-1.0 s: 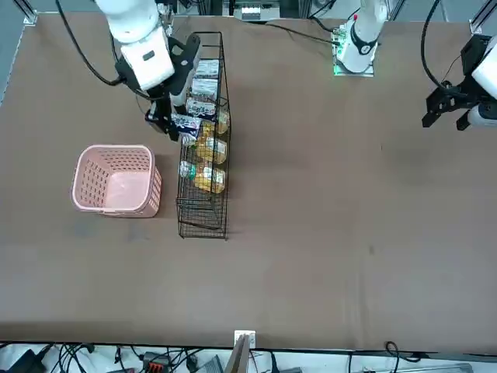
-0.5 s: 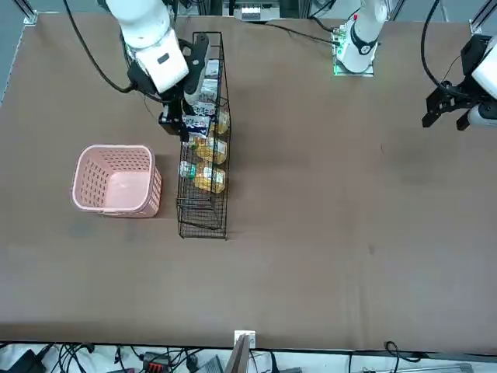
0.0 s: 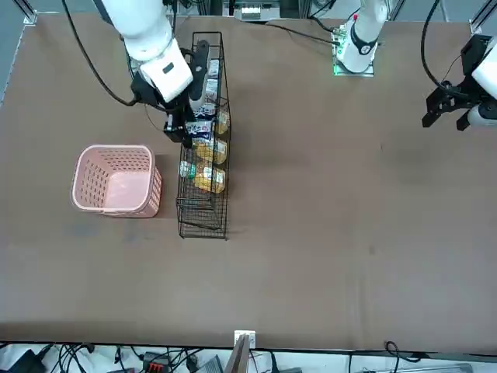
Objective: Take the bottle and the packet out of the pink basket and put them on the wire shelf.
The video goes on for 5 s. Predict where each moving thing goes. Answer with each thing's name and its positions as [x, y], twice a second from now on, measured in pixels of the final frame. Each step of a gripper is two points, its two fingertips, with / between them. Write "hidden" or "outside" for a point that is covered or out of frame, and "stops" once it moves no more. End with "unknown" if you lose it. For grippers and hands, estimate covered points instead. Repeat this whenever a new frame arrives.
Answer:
blue and white packet: [198, 131] [198, 136] [197, 145] [198, 150] stops
left gripper: [194, 124]/[189, 145] [194, 131]/[189, 151] [193, 139]/[187, 159] [194, 144]/[189, 164] [195, 146]/[191, 166] [196, 145]/[191, 167] [196, 143]/[192, 169] [196, 137]/[191, 172] [194, 131]/[186, 169] [173, 123]/[161, 161] [135, 117]/[115, 152]

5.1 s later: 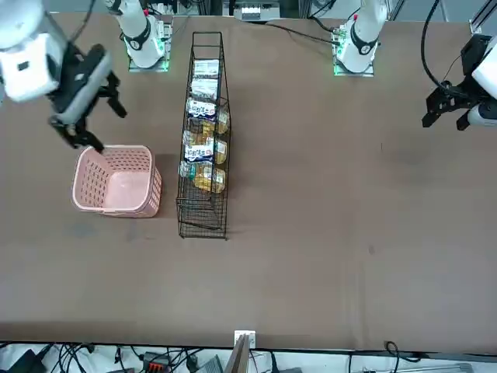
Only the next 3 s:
left gripper: [124, 116]/[102, 150] [95, 120]/[65, 147] [79, 125]/[45, 140] [73, 127]/[39, 131] [68, 123]/[34, 122] [68, 119]/[35, 116] [69, 118]/[37, 115]

